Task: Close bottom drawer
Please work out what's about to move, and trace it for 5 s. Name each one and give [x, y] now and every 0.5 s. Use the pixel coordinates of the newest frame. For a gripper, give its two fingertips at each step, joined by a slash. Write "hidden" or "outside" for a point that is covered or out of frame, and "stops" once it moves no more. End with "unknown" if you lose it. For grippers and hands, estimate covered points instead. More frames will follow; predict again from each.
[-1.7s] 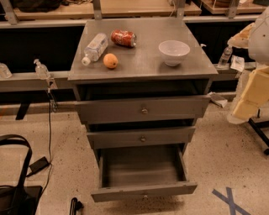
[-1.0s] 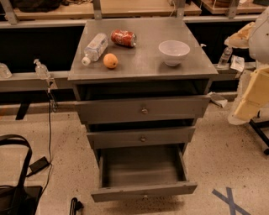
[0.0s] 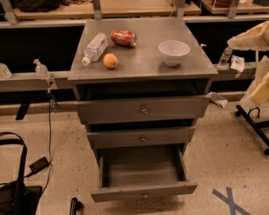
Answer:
robot gripper with yellow fingers: [228, 42]/[241, 105] [223, 44]/[237, 107] [203, 51]/[216, 115] [174, 83]/[184, 147] [163, 97]/[174, 160] [164, 106]/[174, 166] [167, 124]/[174, 176] [168, 132]/[173, 180] [166, 135]/[172, 181] [160, 148]/[166, 191] [156, 153]/[162, 196]

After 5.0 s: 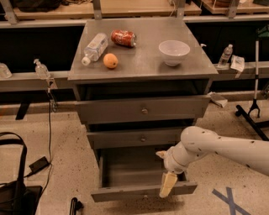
robot gripper with yellow fingers: [156, 153]/[162, 196] [158, 158]/[162, 199] [157, 163]/[160, 201] [156, 167]/[159, 204] [156, 173]/[158, 205] [155, 186]/[156, 200] [154, 194]/[155, 198] [155, 197]/[155, 199] [156, 199]/[156, 201] [156, 197]/[157, 199] [156, 194]/[156, 197]

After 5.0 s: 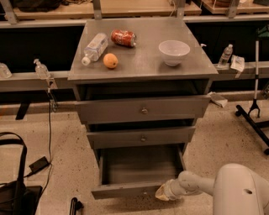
gray drawer with metal knob: [142, 170] [142, 169] [142, 167] [142, 166] [142, 165] [142, 163] [142, 161] stops
robot gripper with yellow fingers: [156, 194]/[156, 197] [156, 193]/[156, 195] [156, 190]/[156, 192] [156, 188]/[156, 190] [156, 186]/[157, 188] [156, 183]/[156, 185] [155, 181]/[156, 183] [154, 182]/[155, 184] [154, 183]/[154, 185] [154, 182]/[154, 184] [154, 179]/[155, 181]

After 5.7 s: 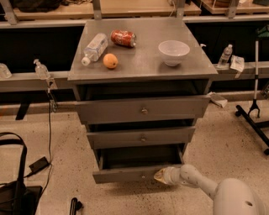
gray drawer with metal knob: [141, 158] [141, 157] [141, 156] [141, 156] [141, 156] [141, 156] [141, 154] [141, 153] stops
robot gripper with yellow fingers: [154, 176]/[154, 178] [154, 174]/[155, 176] [154, 174]/[154, 176] [153, 175]/[153, 177] [152, 176]/[153, 178] [150, 174]/[150, 176] [150, 171]/[150, 173] [150, 169]/[150, 171] stops

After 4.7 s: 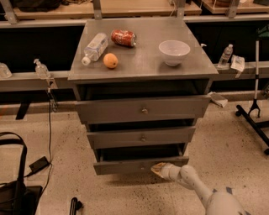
gray drawer with metal knob: [141, 152] [141, 152] [141, 151] [141, 151] [140, 150] [140, 149] [140, 148] stops
robot gripper with yellow fingers: [151, 168]/[151, 170] [151, 168]/[152, 170] [151, 168]/[151, 170] [151, 168]/[151, 170] [150, 168]/[150, 170] [151, 165]/[151, 167] [152, 163]/[152, 165] [152, 162]/[152, 164] [153, 160]/[153, 162] stops

